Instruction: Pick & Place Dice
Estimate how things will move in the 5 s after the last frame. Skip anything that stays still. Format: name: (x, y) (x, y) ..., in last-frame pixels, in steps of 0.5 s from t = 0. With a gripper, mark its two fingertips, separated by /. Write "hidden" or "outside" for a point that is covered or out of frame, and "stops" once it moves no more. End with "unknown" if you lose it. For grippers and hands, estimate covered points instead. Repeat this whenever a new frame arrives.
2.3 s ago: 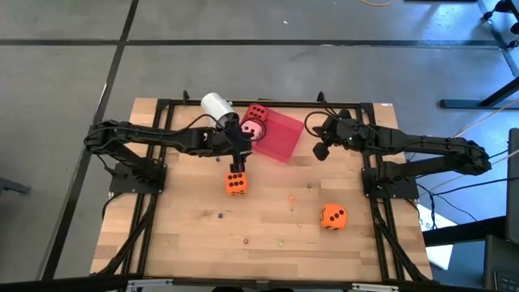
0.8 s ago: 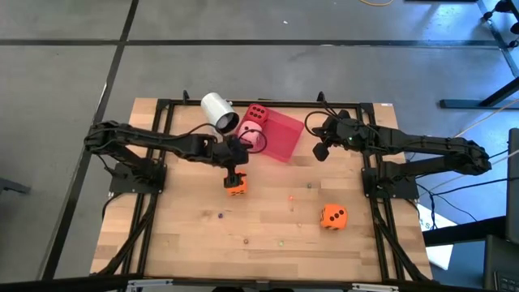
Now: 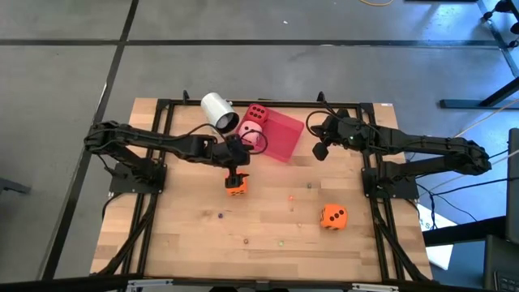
orange die: (236, 183) (236, 183) (236, 182) (236, 182) (237, 182) (240, 181) (243, 180) (246, 178) (266, 156) (276, 134) (276, 125)
robot's left gripper: (248, 152)/(248, 172) (247, 153)/(248, 173) (241, 156)/(242, 177) (238, 165)/(240, 185) (237, 169)/(240, 189) (236, 170)/(239, 189) (236, 166)/(241, 185) (245, 165)/(248, 184) (267, 141)/(268, 161) (278, 119)/(276, 138) (274, 114)/(273, 132)

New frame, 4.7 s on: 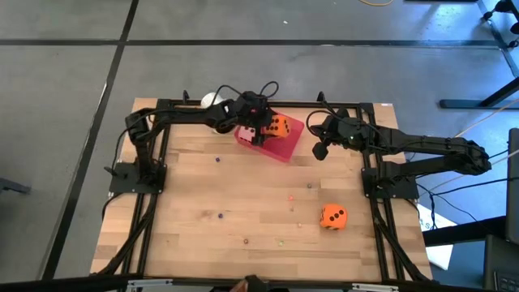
robot's left gripper: (277, 115)/(275, 134) (274, 112)/(273, 130) (272, 112)/(273, 130) (273, 112)/(272, 130) (272, 112)/(273, 131) (274, 113)/(274, 133) (276, 111)/(275, 131) (264, 109)/(267, 129) (241, 115)/(244, 137) (234, 126)/(239, 147) (231, 118)/(238, 139)
robot's right gripper: (311, 128)/(311, 127) (302, 126)/(303, 125) (290, 129)/(291, 128) (287, 125)/(289, 122) (277, 125)/(279, 121) (274, 123)/(274, 122) (277, 121)/(277, 120) (284, 122)/(284, 122) (288, 146)/(288, 146) (294, 169)/(295, 156) (302, 175)/(305, 156)

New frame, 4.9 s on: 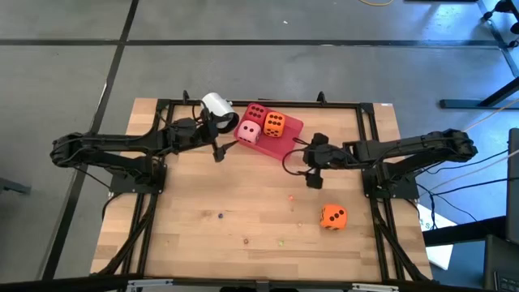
orange die: (333, 217) (333, 217) (333, 217) (334, 217) (333, 220) (332, 220) (330, 222) (318, 206) (307, 190) (295, 174) (282, 153)
robot's right gripper: (298, 172)/(302, 152) (314, 192)/(316, 170) (329, 215)/(335, 196) (337, 226)/(340, 206) (335, 230)/(339, 209) (332, 231)/(335, 210) (333, 229)/(334, 208) (332, 229)/(333, 208) (325, 227)/(327, 206) (296, 184)/(298, 163) (275, 151)/(280, 132)

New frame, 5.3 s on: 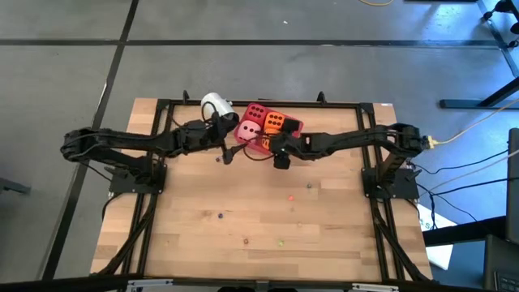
robot's left gripper: (241, 123)/(248, 143) (254, 130)/(258, 143) (259, 138)/(260, 142) (263, 142)/(263, 142) (272, 140)/(272, 140) (269, 139)/(269, 139) stops

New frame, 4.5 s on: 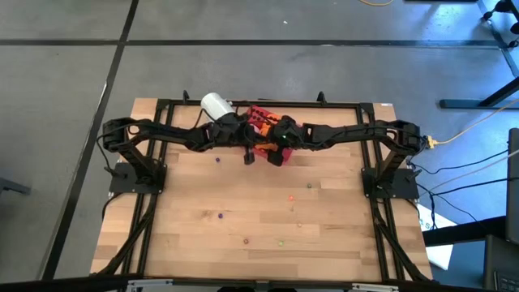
robot's left gripper: (268, 138)/(268, 138) (267, 138)/(267, 138) (269, 138)/(269, 138) (268, 137)/(268, 137) (270, 139)/(270, 139) (268, 137)/(268, 137) (267, 138)/(267, 138) (265, 140)/(265, 140) (265, 137)/(265, 137) (259, 136)/(259, 136) (250, 137)/(250, 137)
robot's right gripper: (265, 149)/(271, 132) (265, 149)/(271, 131) (263, 147)/(270, 129) (265, 151)/(272, 133) (262, 149)/(269, 131) (262, 149)/(269, 131) (262, 149)/(268, 130) (262, 146)/(268, 128) (269, 147)/(276, 128) (283, 159)/(290, 141) (303, 159)/(313, 140)

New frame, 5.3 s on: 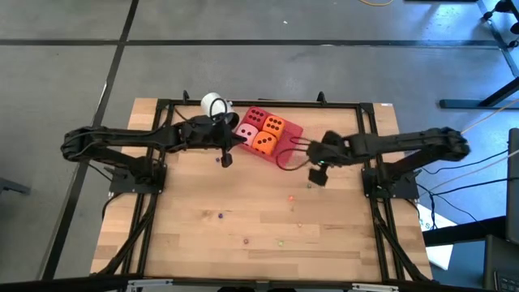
tiny dark green die: (309, 186) hidden (309, 186) hidden hidden hidden hidden hidden hidden (288, 163) (287, 131)
robot's right gripper: (309, 169)/(317, 149) (300, 186)/(301, 166) (300, 183)/(301, 164) (306, 188)/(308, 177) (309, 192)/(309, 182) (309, 192)/(310, 183) (307, 190)/(308, 184) (307, 189)/(307, 185) (302, 187)/(303, 184) (286, 161)/(287, 158) (286, 133)/(288, 130)

